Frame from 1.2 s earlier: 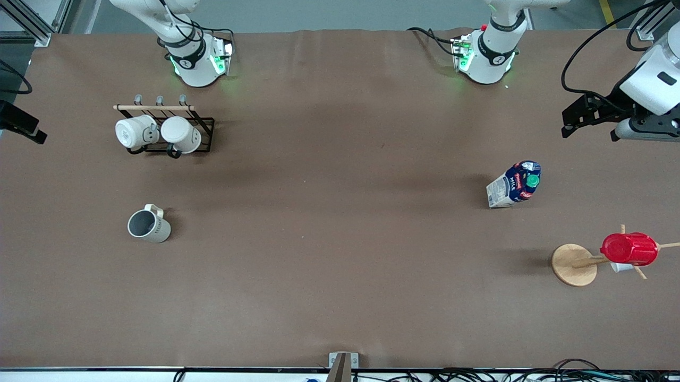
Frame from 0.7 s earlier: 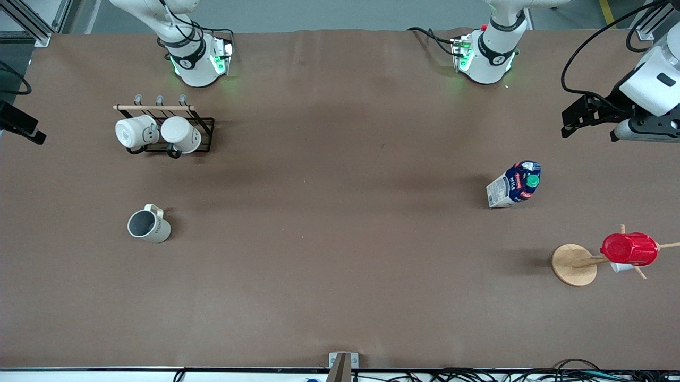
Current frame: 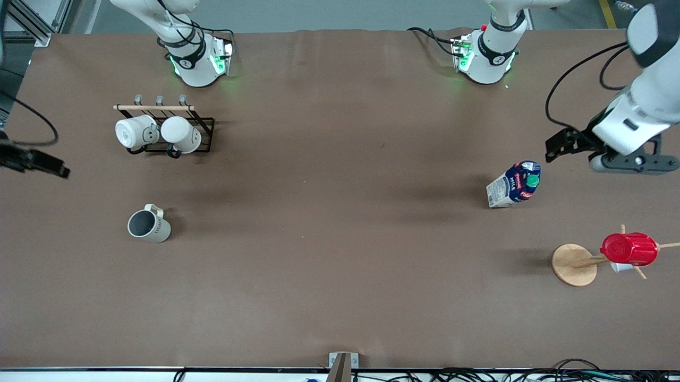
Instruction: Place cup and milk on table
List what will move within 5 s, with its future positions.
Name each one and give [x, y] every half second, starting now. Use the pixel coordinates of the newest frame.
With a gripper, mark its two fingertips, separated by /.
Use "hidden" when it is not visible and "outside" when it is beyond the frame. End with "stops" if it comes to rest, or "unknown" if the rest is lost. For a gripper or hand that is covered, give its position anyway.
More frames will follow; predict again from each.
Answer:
grey mug: [149, 224] [149, 224] [149, 224] [149, 224] [149, 224] [151, 225] [167, 225] [186, 226] [256, 216] [308, 206] [325, 203]
blue and white milk carton: [513, 185] [513, 185] [513, 185] [513, 185] [513, 185] [513, 185] [515, 186] [516, 189] [513, 191] [488, 192] [443, 191]
robot's left gripper: [548, 159]/[588, 162] [525, 178]/[558, 179] [516, 181]/[547, 182] [513, 186]/[543, 186] [513, 189]/[544, 189] [513, 189]/[540, 189] [519, 190]/[531, 190] [522, 192]/[527, 192] [519, 195]/[524, 196] [495, 192]/[498, 192] [431, 185]/[434, 186]
robot's right gripper: [28, 169]/[67, 174] [86, 218]/[118, 221] [103, 226]/[133, 226] [110, 227]/[139, 227] [117, 234]/[141, 234] [126, 229]/[145, 229] [138, 229]/[140, 229] [162, 229]/[164, 229] [249, 217]/[251, 217] [299, 203]/[300, 204] [318, 200]/[320, 201]

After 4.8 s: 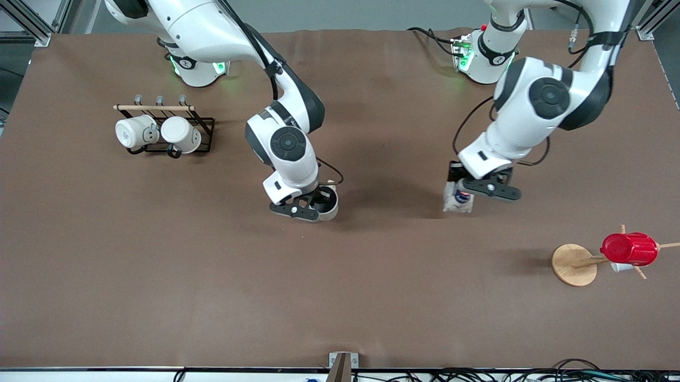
blue and white milk carton: [460, 190] [419, 192] [378, 194] [370, 193] stops
robot's left gripper: [459, 187]/[462, 188] [402, 183]/[405, 184] [378, 194]/[380, 194] [367, 195]/[369, 196] [366, 196]/[369, 196] [363, 196]/[373, 198] [356, 191]/[386, 197] [401, 185]/[437, 192] [467, 190]/[506, 192] [532, 149]/[574, 149] [536, 133]/[580, 137]
robot's right gripper: [311, 202]/[312, 202] [317, 201]/[326, 202] [297, 197]/[322, 203] [156, 176]/[191, 190] [21, 139]/[65, 146] outside/[21, 120] outside/[33, 123] outside/[34, 122] outside/[34, 124] outside/[40, 128] outside/[41, 129]

